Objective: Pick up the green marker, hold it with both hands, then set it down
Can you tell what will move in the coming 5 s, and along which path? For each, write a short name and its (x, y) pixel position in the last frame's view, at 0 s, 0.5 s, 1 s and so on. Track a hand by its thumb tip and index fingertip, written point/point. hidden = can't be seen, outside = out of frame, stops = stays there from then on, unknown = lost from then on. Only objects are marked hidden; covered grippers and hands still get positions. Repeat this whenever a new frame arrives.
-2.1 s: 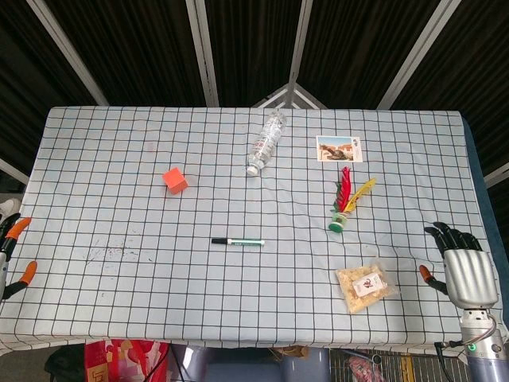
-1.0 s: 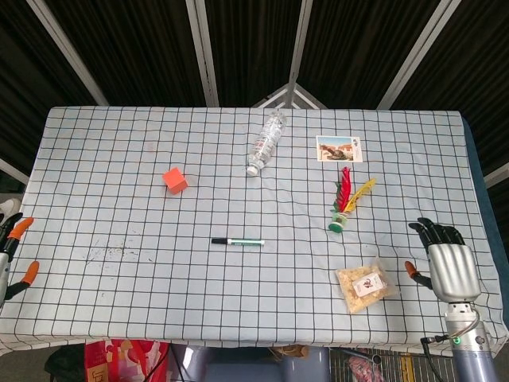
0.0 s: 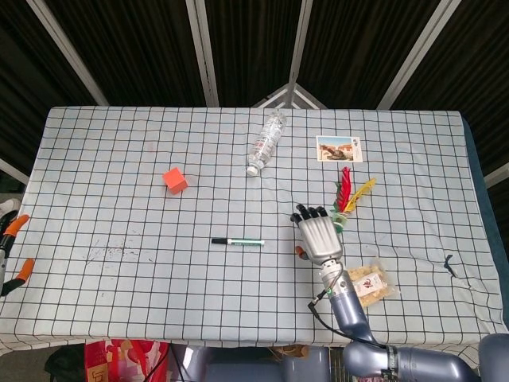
green marker: (243, 242) (243, 242) (243, 242) (243, 242) (243, 240) (243, 240) (243, 240) (243, 240) (241, 239) (246, 232) (263, 217)
black marker cap: (220, 240) (220, 240) (220, 240) (220, 240) (220, 239) (220, 239) (220, 240) (219, 240) (215, 240) (218, 233) (230, 216)
left hand: (32, 259)/(28, 216) (38, 257)/(35, 214) (34, 257)/(32, 214) (31, 257)/(28, 214) (31, 256)/(29, 214) (33, 256)/(30, 214) (33, 256)/(31, 213) (33, 256)/(31, 213) (34, 255)/(31, 212) (57, 250)/(56, 210) (109, 241)/(114, 207)
right hand: (297, 247)/(292, 220) (267, 253)/(262, 226) (254, 252)/(250, 228) (252, 250)/(249, 229) (251, 246)/(249, 232) (251, 244)/(249, 234) (251, 245)/(249, 235) (250, 245)/(248, 235) (248, 244)/(246, 234) (253, 237)/(253, 227) (271, 223)/(271, 212)

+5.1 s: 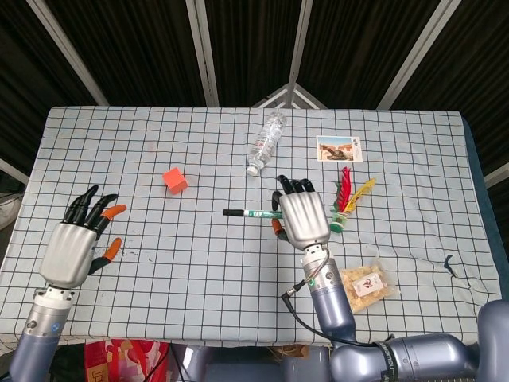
green marker: (266, 214) (255, 222) (253, 226) (256, 224) (252, 224) (255, 224) (258, 224) (259, 225) (260, 225) (262, 225) (265, 223)
black marker cap: (233, 213) (219, 223) (217, 227) (221, 223) (217, 224) (220, 223) (222, 223) (224, 224) (224, 225) (224, 223) (218, 223)
left hand: (119, 239)/(126, 207) (173, 232)/(180, 207) (186, 223)/(191, 202) (186, 230)/(191, 209) (196, 235)/(202, 214) (209, 234)/(214, 217) (215, 232)/(219, 220) (217, 229)/(220, 219) (217, 229)/(220, 220) (217, 227)/(218, 219) (211, 226)/(212, 218)
right hand: (275, 220)/(275, 208) (265, 227)/(264, 216) (263, 232)/(262, 221) (265, 229)/(265, 219) (262, 230)/(261, 219) (265, 229)/(264, 219) (267, 229)/(266, 219) (268, 230)/(267, 220) (268, 231)/(268, 220) (270, 230)/(269, 220) (275, 228)/(274, 218)

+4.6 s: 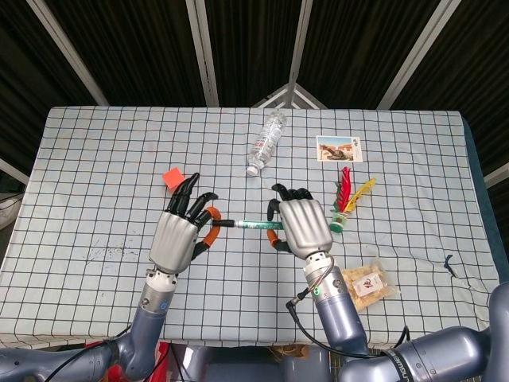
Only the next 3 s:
green marker: (262, 224) (266, 222) (278, 227) (277, 243) (269, 257) stops
black marker cap: (224, 223) (216, 223) (178, 226) (147, 240) (143, 250) (143, 253) (143, 254)
left hand: (217, 227)/(218, 218) (210, 226)/(211, 218) (172, 230)/(172, 222) (143, 244)/(141, 236) (157, 251)/(159, 238) (168, 252)/(170, 222) (140, 248)/(135, 209)
right hand: (270, 230)/(270, 220) (276, 228)/(275, 218) (288, 233)/(287, 223) (286, 249)/(286, 239) (277, 262)/(276, 253) (276, 266)/(272, 253) (282, 275)/(278, 234)

